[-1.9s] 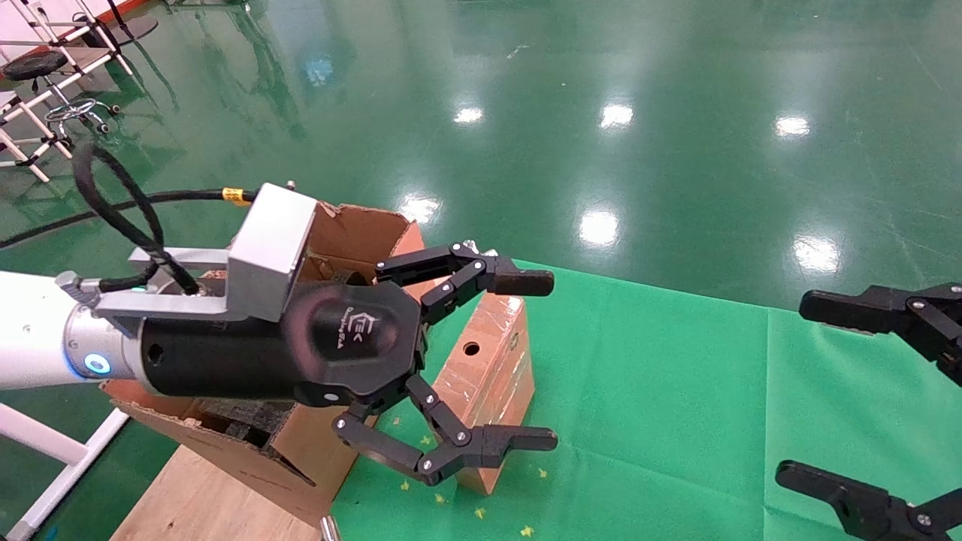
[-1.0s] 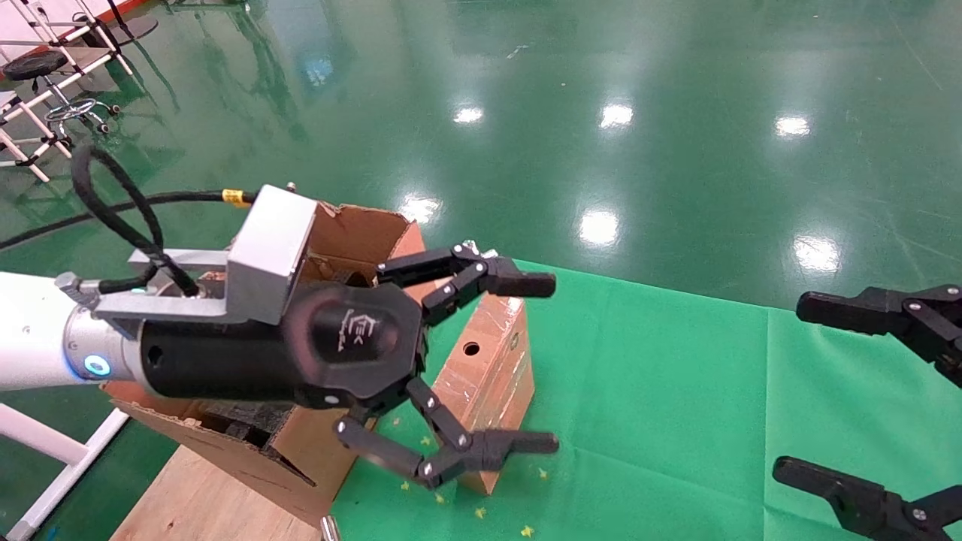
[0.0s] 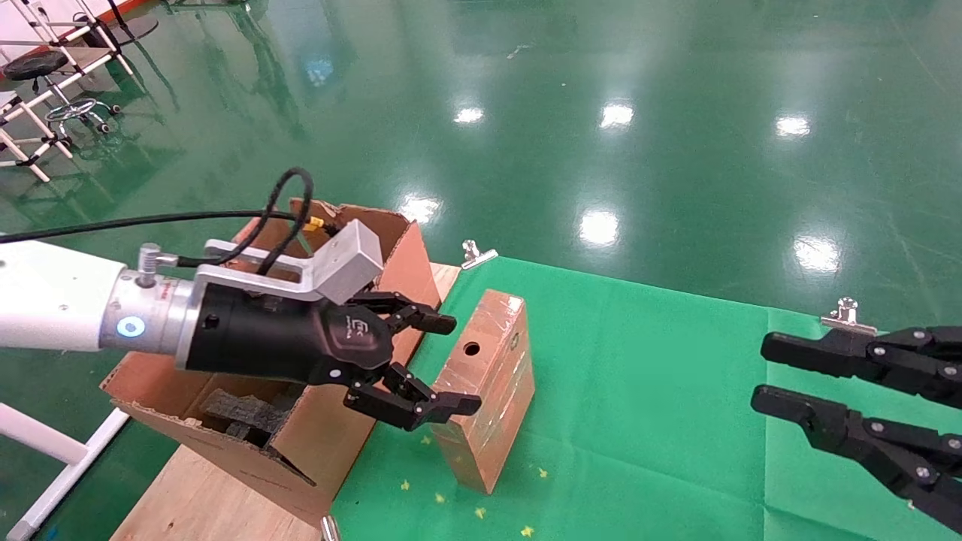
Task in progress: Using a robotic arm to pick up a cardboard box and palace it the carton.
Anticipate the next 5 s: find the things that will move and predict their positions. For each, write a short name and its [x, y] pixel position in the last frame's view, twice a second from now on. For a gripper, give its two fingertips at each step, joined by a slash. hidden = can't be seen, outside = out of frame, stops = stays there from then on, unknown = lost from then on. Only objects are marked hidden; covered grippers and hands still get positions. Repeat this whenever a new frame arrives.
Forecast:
small taped cardboard box: [481, 391] [481, 391] [481, 391] [481, 391] [481, 391] [483, 394] [394, 318] [305, 241] [227, 202] [219, 276] [229, 311]
robot's left gripper: [476, 393]/[461, 327] [493, 371]/[465, 322] [493, 389]/[463, 343] [492, 411]/[463, 361] [491, 411]/[464, 363] [491, 405]/[471, 370] [490, 311]/[480, 297] [349, 120]/[342, 114] [227, 191]/[220, 187] [210, 258]/[203, 256] [214, 288]/[207, 286]
robot's right gripper: [908, 452]/[914, 391] [904, 426]/[906, 411] [904, 422]/[905, 414] [904, 422]/[905, 414] [904, 432]/[908, 405] [914, 468]/[923, 380] [939, 510]/[951, 359] [952, 526]/outside stops

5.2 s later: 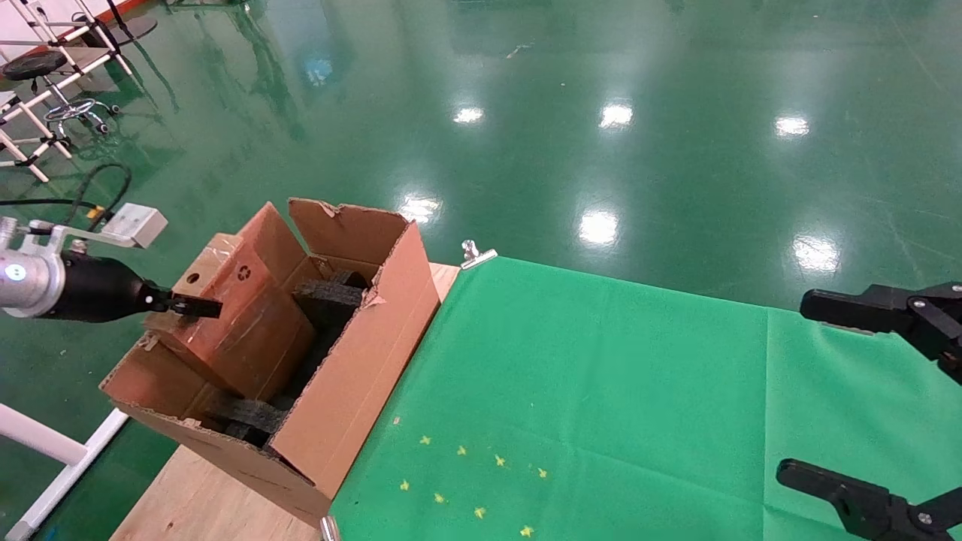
small taped cardboard box: [233, 322] [245, 337] [254, 351] [259, 357] [260, 359] [267, 363] [284, 377] [292, 389] stops
robot's left gripper: [219, 298]/[213, 296] [235, 320]/[228, 318] [248, 344]/[242, 341] [254, 354]/[248, 352] [257, 355]/[249, 353] [260, 343]/[241, 337] [270, 316]/[235, 305] [313, 232]/[274, 228] [364, 187]/[335, 196] [385, 189]/[357, 190] [431, 206]/[405, 187]

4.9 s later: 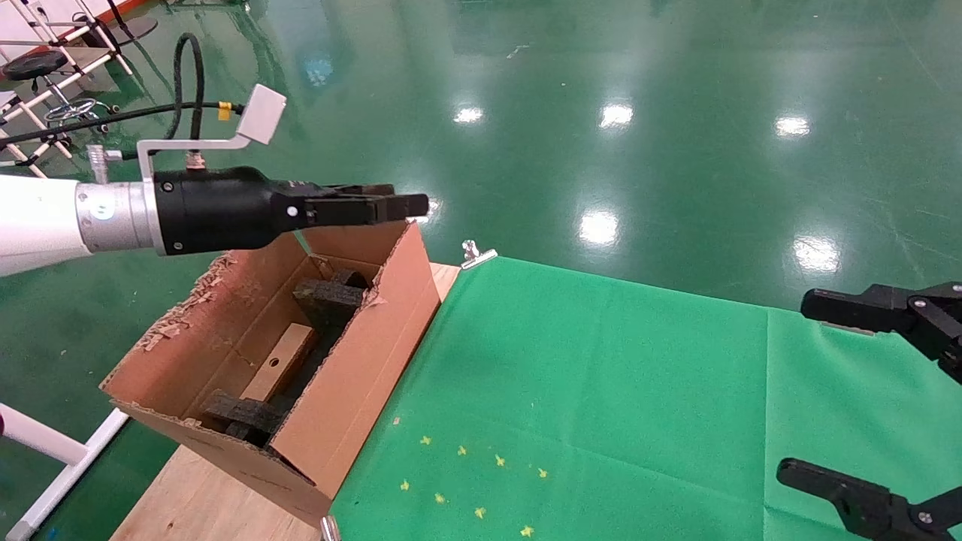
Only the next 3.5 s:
robot's left gripper: [422, 201]/[395, 186] [469, 239]/[447, 197] [515, 316]/[503, 234] [548, 433]/[549, 300] [549, 439]/[550, 302] [548, 430]/[548, 298] stops

